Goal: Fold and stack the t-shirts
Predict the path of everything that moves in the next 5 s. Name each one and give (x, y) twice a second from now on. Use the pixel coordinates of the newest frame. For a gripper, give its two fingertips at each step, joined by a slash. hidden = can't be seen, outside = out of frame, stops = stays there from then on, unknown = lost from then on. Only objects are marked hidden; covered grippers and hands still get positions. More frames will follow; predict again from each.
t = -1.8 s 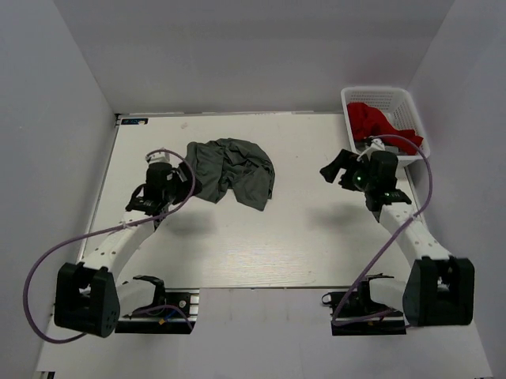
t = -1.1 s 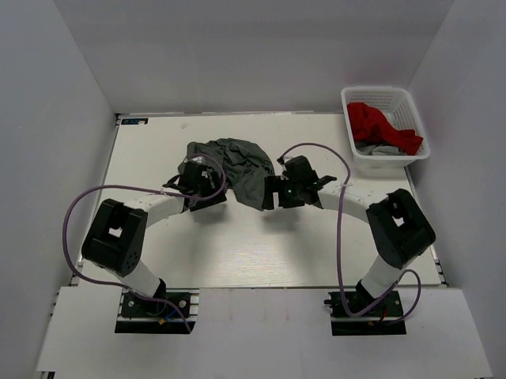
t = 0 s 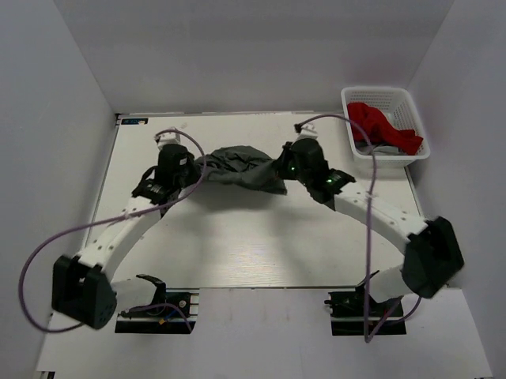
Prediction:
dark green t-shirt: (237, 169) (242, 179) (242, 194) (238, 208) (242, 200) (240, 193) (240, 193) (244, 185) (250, 175) stops
robot's left gripper: (198, 169)/(198, 169) (178, 146)/(178, 146) (155, 152)/(155, 152) (177, 123)/(177, 123) (208, 163)/(229, 155) (184, 178)/(207, 167) (177, 201)/(198, 187) (180, 207)/(201, 194) (168, 227)/(188, 210) (159, 239)/(171, 226) (172, 217)/(172, 217)
robot's right gripper: (275, 164)/(275, 164) (322, 141)/(322, 141) (355, 141)/(355, 141) (341, 113)/(341, 113) (300, 135)/(319, 138) (290, 169)/(312, 171) (274, 218)/(294, 220) (285, 188)/(304, 197) (301, 159)/(322, 165) (303, 201)/(326, 204) (296, 236)/(315, 235)

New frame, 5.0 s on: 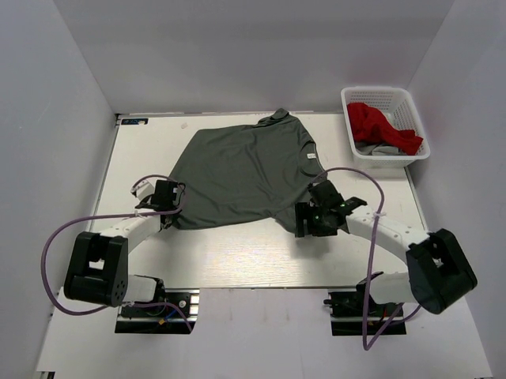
dark green t-shirt: (250, 175) (248, 173) (255, 168) (264, 173) (273, 181) (265, 202) (257, 210) (259, 206) (259, 206) (259, 212) (259, 214)
robot's left gripper: (172, 217)/(172, 217) (175, 207)/(175, 207) (172, 176)/(172, 176) (153, 143)/(153, 143) (110, 139)/(110, 139) (104, 148)/(104, 148) (174, 149)/(174, 149) (179, 161)/(179, 161) (180, 160)/(180, 160) (179, 180)/(179, 180) (167, 196)/(186, 181)
robot's right gripper: (296, 235)/(317, 234) (308, 216)/(308, 216) (331, 157)/(331, 157) (364, 123)/(364, 123) (408, 120)/(408, 120) (406, 113)/(406, 113) (314, 116)/(314, 116) (309, 141)/(309, 141) (312, 143)/(312, 143) (322, 185)/(322, 185) (310, 194)/(331, 200)

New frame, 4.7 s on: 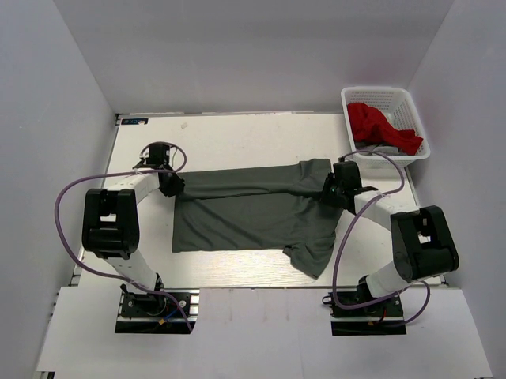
dark green t-shirt: (259, 213) (259, 214) (259, 213) (260, 212) (255, 201) (251, 193) stops
robot's left gripper: (177, 192)/(182, 188) (168, 184)/(187, 169) (191, 173)/(207, 159) (188, 176)/(203, 160) (185, 168)/(199, 152) (177, 155)/(193, 140) (165, 212)/(183, 194) (163, 239)/(179, 219) (175, 220)/(175, 220) (174, 226)/(174, 226) (174, 229)/(174, 229)
robot's right gripper: (319, 198)/(326, 200) (308, 178)/(329, 184) (298, 162)/(318, 169) (312, 161)/(330, 171) (307, 151)/(324, 161) (298, 137)/(317, 141) (306, 175)/(327, 181) (312, 200)/(334, 207) (314, 214)/(336, 222) (302, 246)/(322, 252) (303, 250)/(303, 250)

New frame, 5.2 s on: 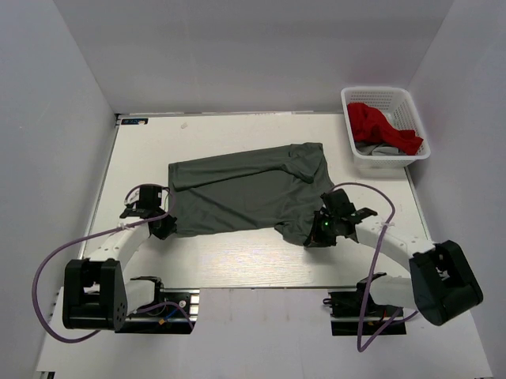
dark green t-shirt: (251, 193) (248, 189) (249, 180) (250, 177) (250, 177) (250, 176) stops
robot's left gripper: (174, 229)/(174, 229) (173, 222)/(173, 222) (172, 205)/(172, 205) (171, 192)/(171, 192) (156, 196)/(170, 177) (174, 184)/(190, 167) (184, 191)/(201, 176) (183, 191)/(200, 177) stops
robot's right gripper: (306, 244)/(306, 244) (305, 203)/(305, 203) (306, 168)/(306, 168) (299, 152)/(299, 152) (284, 143)/(298, 143) (295, 169)/(313, 168) (311, 166)/(311, 166) (310, 157)/(325, 156) (310, 173)/(326, 170) (322, 183)/(332, 180) (329, 180)/(329, 180)

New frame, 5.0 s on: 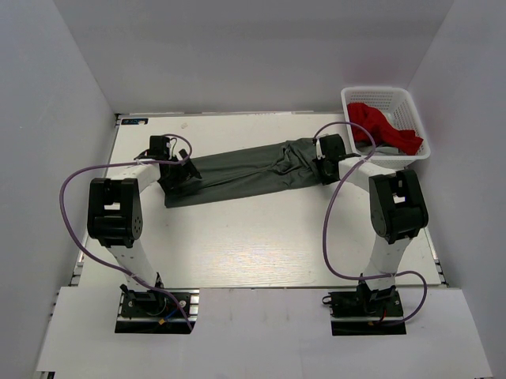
robot's right gripper: (329, 180)/(329, 180) (338, 180)/(338, 180) (341, 184)/(356, 180) (296, 172)/(315, 165) (272, 172)/(286, 172) (279, 165)/(291, 166) (282, 170)/(282, 170) (274, 148)/(274, 148) (260, 158)/(281, 154) (280, 145)/(302, 145) (289, 168)/(310, 171)

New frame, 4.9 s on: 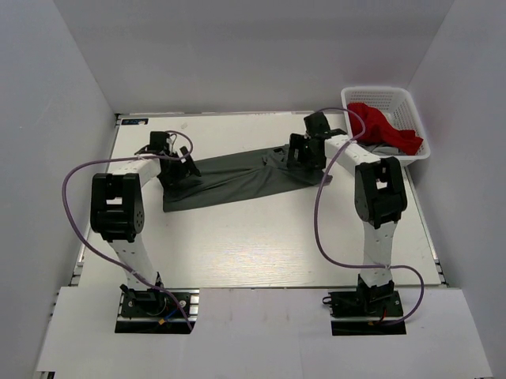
dark green t-shirt: (246, 177) (250, 194) (247, 210) (247, 211) (262, 200) (280, 189) (283, 189) (284, 189) (287, 188) (278, 191) (274, 193)
robot's left gripper: (181, 187)/(200, 176) (208, 220)/(225, 208) (225, 237)/(244, 232) (206, 225)/(229, 220) (203, 231)/(226, 225) (206, 233)/(229, 228) (235, 211)/(255, 207) (264, 210)/(283, 209) (274, 222)/(294, 222) (255, 223)/(278, 224) (226, 234)/(250, 232)
robot's right gripper: (288, 165)/(309, 168) (274, 141)/(293, 142) (267, 132)/(285, 128) (259, 171)/(279, 170) (260, 182)/(281, 181) (292, 162)/(313, 161) (292, 163)/(313, 160) (296, 150)/(317, 151) (275, 152)/(293, 151) (271, 155)/(290, 153) (292, 198)/(314, 201)

